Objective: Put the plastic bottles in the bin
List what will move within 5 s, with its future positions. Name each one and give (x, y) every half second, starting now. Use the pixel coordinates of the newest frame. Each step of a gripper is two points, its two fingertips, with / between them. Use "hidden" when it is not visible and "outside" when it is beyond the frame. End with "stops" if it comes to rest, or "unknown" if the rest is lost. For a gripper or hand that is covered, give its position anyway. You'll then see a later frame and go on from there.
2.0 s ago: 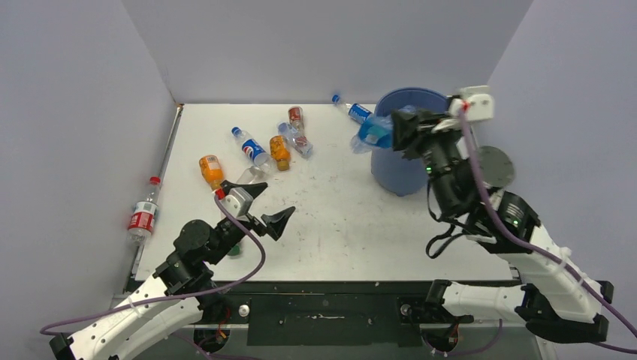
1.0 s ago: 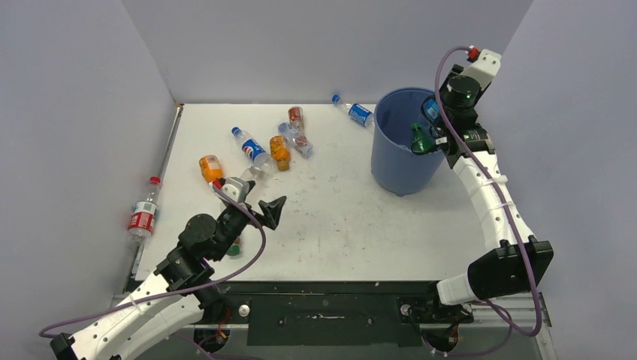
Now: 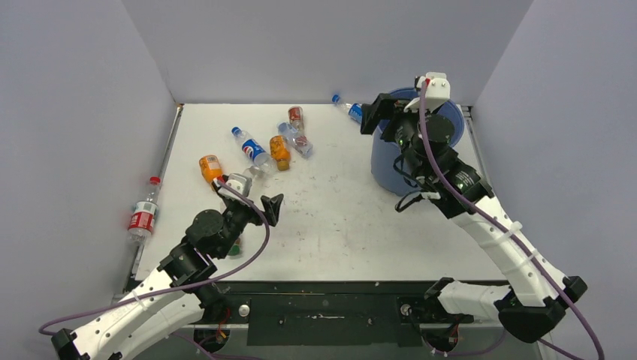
coffee bottle with green cap: (234, 237) (234, 237) (234, 237) (234, 237) (234, 237) (233, 235) (231, 230) (258, 191) (271, 174) (276, 171) (283, 171)
robot's left gripper: (250, 182)/(282, 193) (235, 182)/(268, 187) (232, 203)/(264, 197) (211, 233)/(237, 215) (221, 243)/(244, 226) (230, 242)/(244, 231) (233, 236)/(245, 226) (260, 198)/(268, 190) (282, 185)/(287, 179) (291, 187)/(296, 183) (287, 190)/(301, 184)
robot's right gripper: (363, 106)/(399, 107) (332, 185)/(360, 178) (333, 200)/(359, 192) (333, 205)/(358, 198) (331, 206)/(356, 199) (332, 205)/(357, 199) (331, 209)/(355, 201) (304, 226)/(323, 211) (285, 211)/(305, 197) (282, 202)/(299, 193) (287, 205)/(296, 200)

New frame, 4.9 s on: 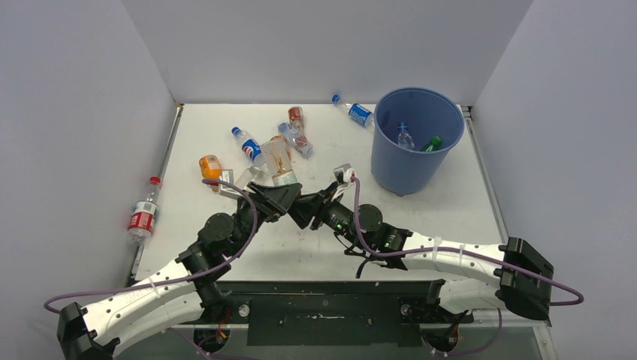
coffee bottle with green cap: (281, 168) (294, 184) (308, 200) (314, 211) (310, 212) (311, 211) (316, 215) (310, 193) (308, 188) (307, 190) (351, 159)
robot's left gripper: (291, 189)/(300, 184) (238, 164)/(271, 177) (286, 182)/(295, 216) (313, 192)/(310, 220) (315, 193)/(309, 216) (313, 196)/(310, 210) (314, 200)/(314, 215) (308, 189)/(318, 205) (310, 191)/(319, 206) (308, 193)/(317, 208) (291, 182)/(314, 212)
robot's right gripper: (284, 202)/(293, 197) (324, 198)/(335, 193) (338, 223)/(348, 215) (329, 235)/(338, 226) (326, 237)/(334, 227) (326, 235)/(334, 226) (324, 231)/(342, 207) (344, 184)/(367, 161) (303, 183)/(327, 163) (303, 176)/(313, 167) (328, 159)/(342, 151)

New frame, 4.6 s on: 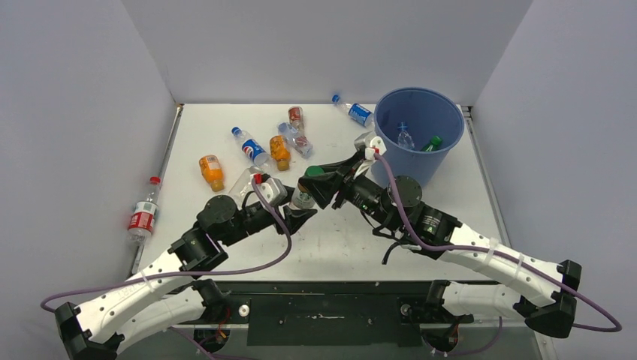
coffee bottle with green cap: (307, 190) (367, 148) (428, 105) (436, 108) (415, 135) (402, 144) stops
robot's left gripper: (306, 192)/(316, 208) (283, 175)/(309, 203) (278, 175)/(306, 200) (260, 168)/(293, 187) (258, 168)/(292, 185) (258, 168)/(292, 184) (242, 157)/(276, 160) (240, 161)/(270, 166) (232, 174)/(260, 178) (238, 191)/(262, 195) (241, 180)/(262, 183)
robot's right gripper: (301, 176)/(312, 167) (369, 120)/(387, 116) (453, 68)/(469, 77) (474, 79)/(487, 90) (449, 94)/(470, 109) (413, 87)/(447, 103) (342, 182)/(369, 174) (344, 213)/(368, 205) (346, 216)/(370, 208) (346, 217)/(370, 208) (344, 212)/(369, 203)

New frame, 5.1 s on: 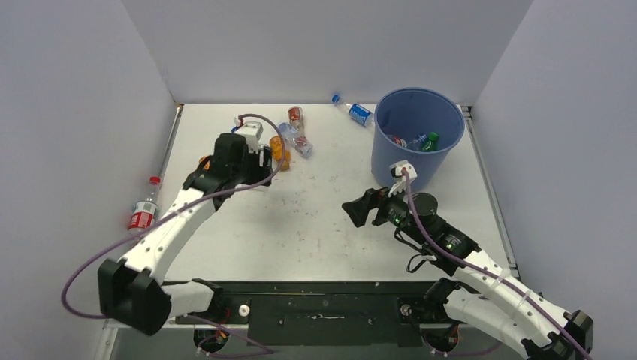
clear unlabelled bottle with silver cap: (255, 172) (281, 186) (301, 196) (299, 196) (297, 196) (334, 175) (399, 138) (440, 116) (433, 123) (423, 135) (416, 143)
robot's left gripper: (250, 170)/(271, 173) (301, 193)/(311, 209) (310, 199)/(316, 220) (308, 197)/(315, 219) (307, 197)/(315, 218) (299, 190)/(312, 220) (267, 172)/(292, 193) (237, 170)/(270, 176) (241, 172)/(273, 178) (244, 173)/(276, 180) (238, 172)/(271, 178)
robot's right gripper: (343, 205)/(367, 195) (330, 177)/(350, 163) (291, 198)/(310, 176) (291, 191)/(310, 176) (292, 189)/(305, 178) (297, 189)/(311, 179) (427, 103)/(452, 110) (460, 82)/(478, 95) (442, 101)/(459, 111) (432, 97)/(457, 111) (402, 85)/(435, 98)

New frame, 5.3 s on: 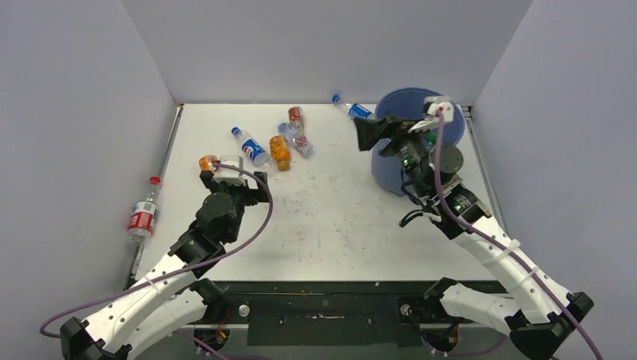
orange juice bottle: (211, 172) (211, 172) (211, 172) (211, 172) (211, 172) (216, 169) (238, 163) (267, 180) (272, 184) (275, 185) (286, 185)
robot's left gripper: (230, 171)/(264, 172) (197, 176)/(224, 161) (189, 182)/(213, 166) (193, 177)/(219, 164) (200, 182)/(225, 172) (211, 183)/(224, 177) (254, 175)/(262, 168) (276, 188)/(277, 184) (282, 192)/(282, 189) (284, 195)/(285, 192) (270, 195)/(277, 192)
robot's right gripper: (354, 119)/(387, 117) (318, 210)/(345, 199) (318, 223)/(343, 211) (318, 225)/(343, 212) (321, 224)/(346, 211) (321, 217)/(347, 204) (301, 226)/(325, 210) (285, 224)/(308, 206) (273, 210)/(300, 194) (277, 207)/(292, 198) (290, 205)/(302, 198)

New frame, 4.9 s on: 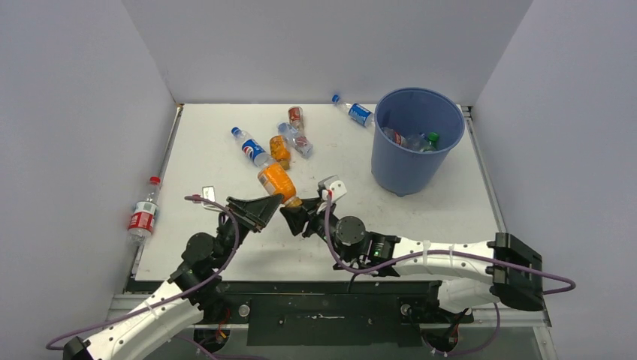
orange juice bottle: (280, 185) (315, 185) (321, 211) (313, 228) (310, 231) (313, 225) (309, 210) (349, 162) (403, 103) (418, 101) (405, 124)
robot's left gripper: (276, 198)/(281, 193) (249, 163)/(278, 182) (284, 195)/(293, 233) (302, 207)/(303, 245) (303, 216)/(303, 237) (305, 215)/(310, 238) (306, 203)/(316, 222) (305, 204)/(315, 223) (276, 180)/(302, 205) (256, 173)/(287, 190) (245, 171)/(278, 184)
robot's right gripper: (283, 207)/(294, 200) (324, 200)/(337, 192) (337, 234)/(346, 223) (325, 245)/(332, 232) (322, 246)/(329, 232) (326, 229)/(348, 199) (309, 201)/(333, 181) (303, 193)/(313, 186) (392, 91)/(411, 93) (431, 74)/(444, 82) (412, 83)/(442, 98)

